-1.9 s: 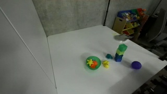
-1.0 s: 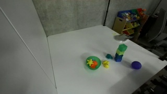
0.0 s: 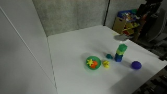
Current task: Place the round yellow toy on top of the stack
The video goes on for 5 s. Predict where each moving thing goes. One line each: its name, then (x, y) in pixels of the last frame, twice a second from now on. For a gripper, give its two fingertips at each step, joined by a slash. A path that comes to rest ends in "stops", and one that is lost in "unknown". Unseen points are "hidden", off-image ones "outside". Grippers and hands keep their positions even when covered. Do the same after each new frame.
gripper: (145, 21)/(136, 23) (136, 23)/(128, 25) (134, 24)/(126, 27) (132, 26)/(124, 29) (123, 32)/(115, 36) (114, 41)/(107, 44) (108, 48)/(100, 52) (104, 51)/(97, 55) (101, 53)/(94, 57) (96, 55)/(90, 59) (94, 57)/(89, 61)

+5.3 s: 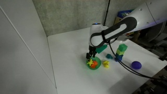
yellow spiky round toy: (90, 62) (90, 62) (90, 63) (90, 63) (90, 63) (90, 63) (90, 63) (90, 63) (90, 60) (91, 53) (96, 45)
gripper: (93, 57)/(89, 61) (91, 59)/(89, 61) (89, 60)/(89, 60) (90, 59)/(89, 60) (92, 58)/(88, 61) (93, 58)/(88, 62) (92, 60)/(90, 62) (91, 61)/(91, 61) (90, 58)/(90, 58) (91, 50)/(90, 51) (97, 42)/(97, 43)

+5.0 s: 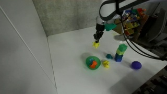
yellow spiky round toy: (96, 45) (105, 39) (113, 38) (119, 38) (120, 38) (120, 38) (122, 38) (125, 39) (126, 41) (126, 43) (126, 43)
gripper: (97, 42)/(97, 43) (106, 36)/(106, 37) (115, 35)/(114, 36) (121, 35)/(120, 36) (122, 36)/(121, 36) (122, 36)/(121, 36) (124, 36)/(123, 36) (127, 37)/(126, 37) (127, 39)/(126, 39) (128, 41)/(127, 41) (128, 41)/(127, 41)

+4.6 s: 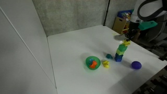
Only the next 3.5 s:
yellow spiky round toy: (126, 43) (127, 44) (127, 45) (127, 61) stops
gripper: (128, 41)/(127, 41) (128, 41)/(127, 42) (129, 42)/(127, 42) (132, 40)/(125, 42) (133, 37)/(126, 39) (137, 32)/(130, 34) (147, 27)/(140, 30) (155, 25)/(149, 27)

